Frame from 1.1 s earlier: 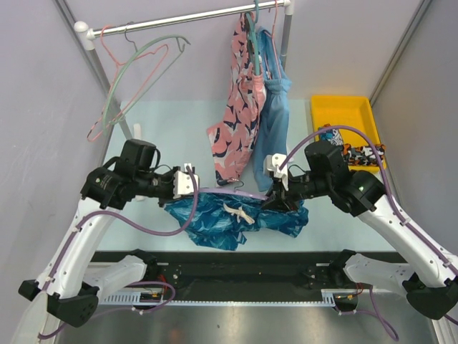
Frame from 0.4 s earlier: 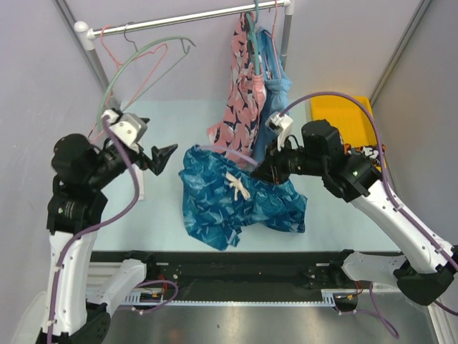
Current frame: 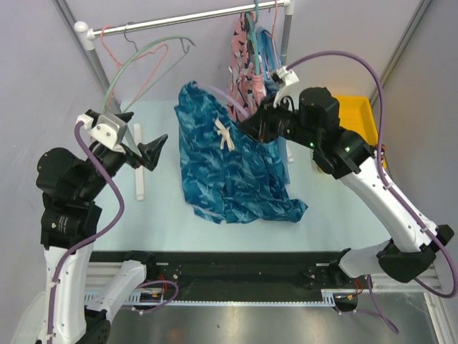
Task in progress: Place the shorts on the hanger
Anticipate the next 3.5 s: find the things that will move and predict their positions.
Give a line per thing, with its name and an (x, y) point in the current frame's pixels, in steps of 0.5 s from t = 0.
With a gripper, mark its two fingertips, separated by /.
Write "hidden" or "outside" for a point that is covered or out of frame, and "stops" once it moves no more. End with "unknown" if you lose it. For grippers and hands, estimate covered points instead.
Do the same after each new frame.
teal patterned shorts: (230, 163) (233, 136) (231, 123) (226, 116) (227, 117) stops
lilac hanger: (228, 105) (233, 65) (234, 48) (232, 41) (233, 42) (233, 46) stops
robot's left gripper: (136, 112)/(167, 132) (135, 115)/(166, 134) (136, 115)/(167, 134) (136, 115)/(167, 134) (149, 124)/(176, 142) (158, 140)/(182, 156) (168, 154)/(188, 166) (164, 180)/(183, 193)
robot's right gripper: (240, 124)/(242, 123) (240, 83)/(243, 83) (232, 59)/(234, 59) (227, 54)/(229, 54) (229, 58)/(232, 59) (227, 52)/(249, 54) (257, 85)/(285, 73) (293, 157)/(318, 142)

